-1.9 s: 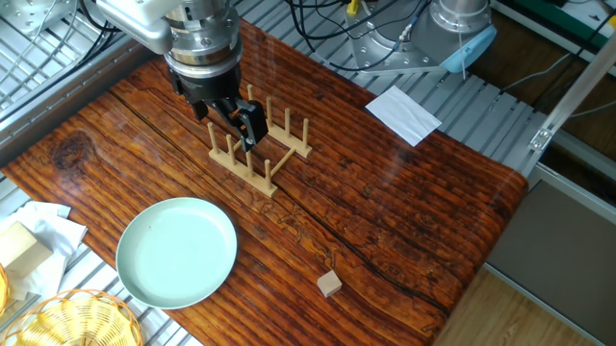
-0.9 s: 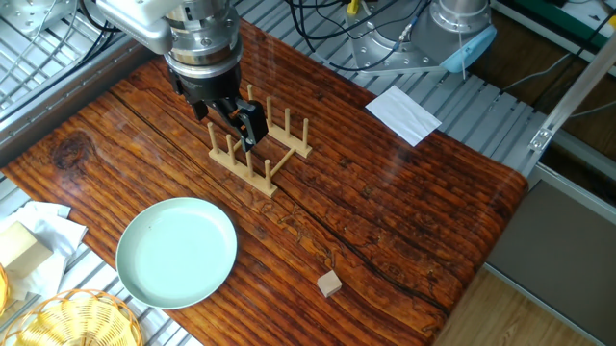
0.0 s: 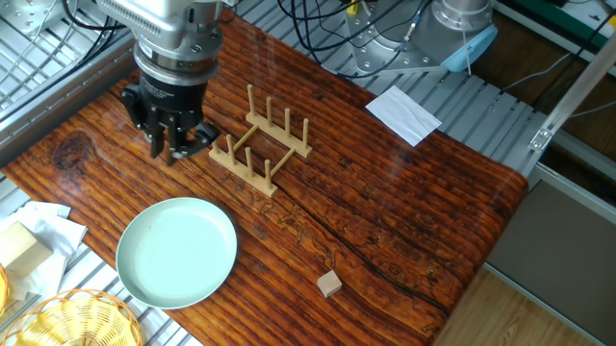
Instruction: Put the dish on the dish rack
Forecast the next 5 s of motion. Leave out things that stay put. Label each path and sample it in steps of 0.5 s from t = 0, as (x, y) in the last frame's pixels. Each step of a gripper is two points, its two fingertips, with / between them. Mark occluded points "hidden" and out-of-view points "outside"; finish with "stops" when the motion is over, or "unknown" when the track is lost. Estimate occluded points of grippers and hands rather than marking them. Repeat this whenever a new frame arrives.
gripper: (165, 157)/(164, 156) (153, 158)/(153, 158) (165, 152)/(164, 152) (168, 150)/(167, 150) (155, 159)/(154, 159) (131, 162)/(130, 162) (129, 171)/(128, 171) (120, 181)/(119, 181) (123, 189)/(123, 189) (119, 207)/(115, 206) (123, 219)/(98, 211)

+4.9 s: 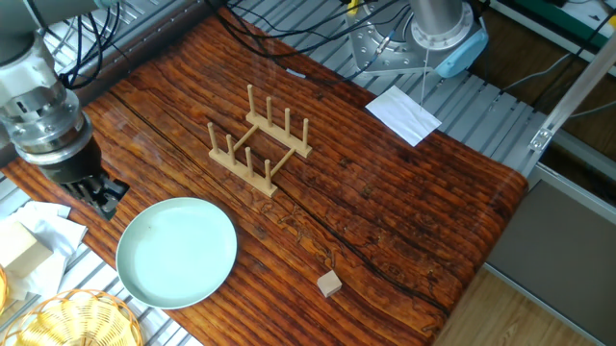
gripper: (122, 218)/(101, 210) (128, 220)/(93, 210) (131, 222)/(94, 210) (134, 225)/(97, 213) (138, 223)/(100, 212) (140, 222)/(99, 211) (139, 221)/(98, 210) (139, 215)/(97, 207) (143, 218)/(103, 211) (146, 221)/(107, 215) (148, 226)/(111, 221)

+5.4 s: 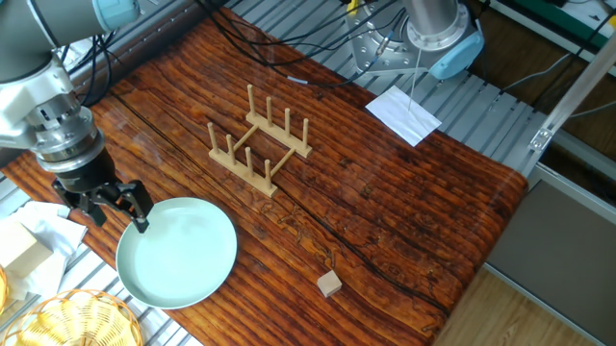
pale green dish: (177, 253) (177, 253) (177, 253) (177, 253) (177, 253) (177, 253) (178, 257) (187, 263) (198, 262) (202, 247) (200, 235)
gripper: (145, 229)/(107, 224) (141, 226)/(103, 221) (132, 228)/(92, 222) (128, 232)/(90, 225) (130, 244)/(99, 239) (129, 247)/(119, 245) (130, 245)/(129, 245) (136, 248)/(136, 248) (149, 242)/(148, 242) (148, 228)/(147, 227) (143, 219)/(142, 219)

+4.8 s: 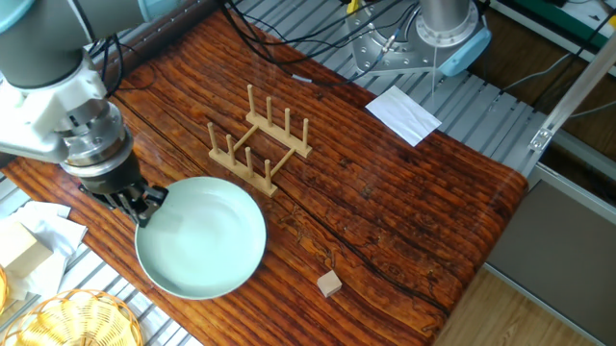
pale green dish: (201, 237) (199, 234) (200, 234) (197, 247) (193, 258) (191, 259) (184, 244) (160, 212) (155, 181) (149, 150) (147, 132)
gripper: (146, 222)/(145, 222) (143, 219)/(142, 219) (144, 219)/(143, 219) (143, 227)/(142, 227) (139, 237)/(138, 237) (135, 241)/(134, 241) (128, 228)/(128, 228) (94, 196)/(93, 195) (80, 159)/(79, 159) (83, 128)/(82, 128) (81, 114)/(80, 114)

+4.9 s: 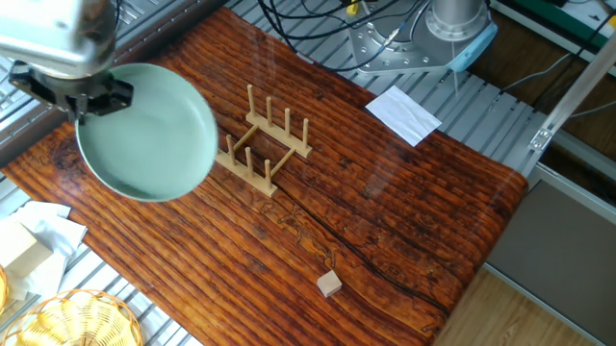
pale green dish: (146, 132) (149, 132) (155, 142) (159, 154) (174, 163) (185, 168) (186, 145) (190, 112) (195, 103) (209, 107) (215, 110)
gripper: (80, 116)/(80, 116) (82, 109)/(81, 109) (88, 120)/(88, 120) (91, 136)/(90, 136) (107, 147)/(106, 147) (120, 153)/(119, 153) (114, 132)/(114, 132) (125, 95)/(124, 95) (132, 84)/(132, 84) (151, 87)/(150, 87) (157, 91)/(156, 91)

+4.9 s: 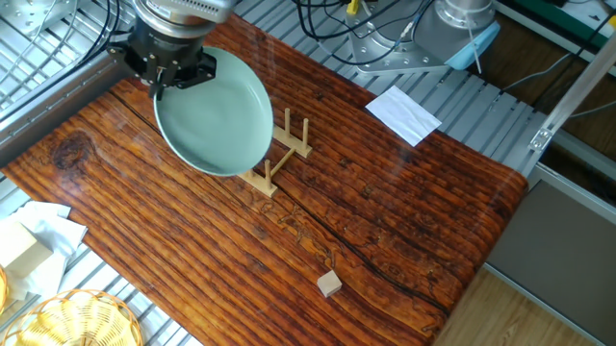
pale green dish: (214, 111) (219, 106) (218, 100) (218, 86) (226, 71) (238, 67) (252, 69) (258, 75) (263, 83) (268, 92) (267, 96)
gripper: (157, 91)/(156, 91) (163, 90)/(162, 90) (162, 89)/(161, 89) (161, 73)/(160, 73) (175, 51)/(174, 51) (188, 38)/(187, 37) (207, 40)/(206, 40) (219, 48)/(218, 48) (227, 56)/(227, 56) (230, 65)/(230, 65) (228, 72)/(227, 72)

